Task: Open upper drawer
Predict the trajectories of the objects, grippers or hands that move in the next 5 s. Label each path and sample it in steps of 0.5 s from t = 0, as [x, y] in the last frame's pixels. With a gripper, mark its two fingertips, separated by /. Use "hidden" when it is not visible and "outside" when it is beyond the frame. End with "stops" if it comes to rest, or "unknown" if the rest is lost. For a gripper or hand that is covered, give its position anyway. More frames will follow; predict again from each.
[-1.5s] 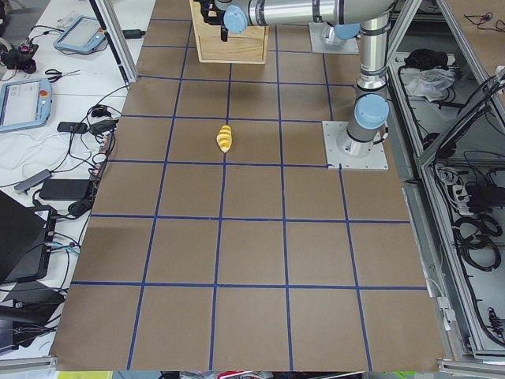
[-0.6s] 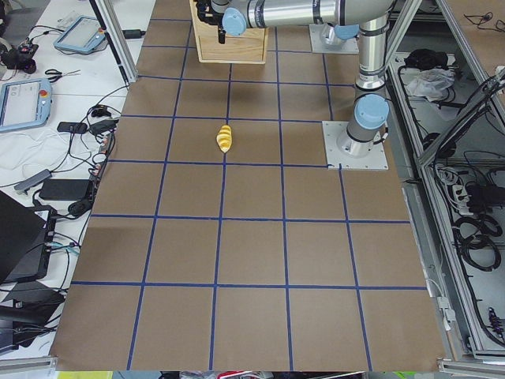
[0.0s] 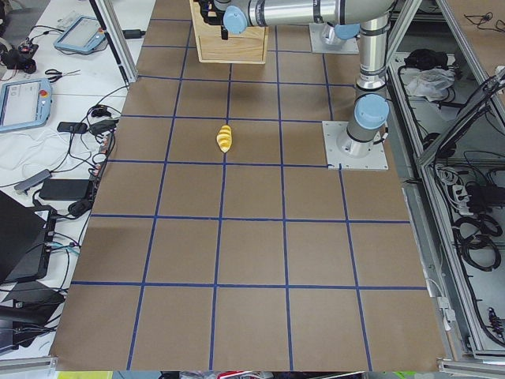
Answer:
wooden upper drawer with black handle: [230, 6] [230, 8] [230, 9] [230, 10] [230, 14] [229, 19] [229, 24] [229, 29] stops
robot's left gripper: [227, 39]/[227, 21] [227, 42]/[228, 23] [228, 43]/[229, 25] [227, 45]/[229, 27] [226, 48]/[229, 31] [225, 54]/[228, 37] [223, 60]/[227, 42] [223, 64]/[227, 46] [222, 65]/[226, 47] [230, 59]/[234, 43] [232, 55]/[237, 40]

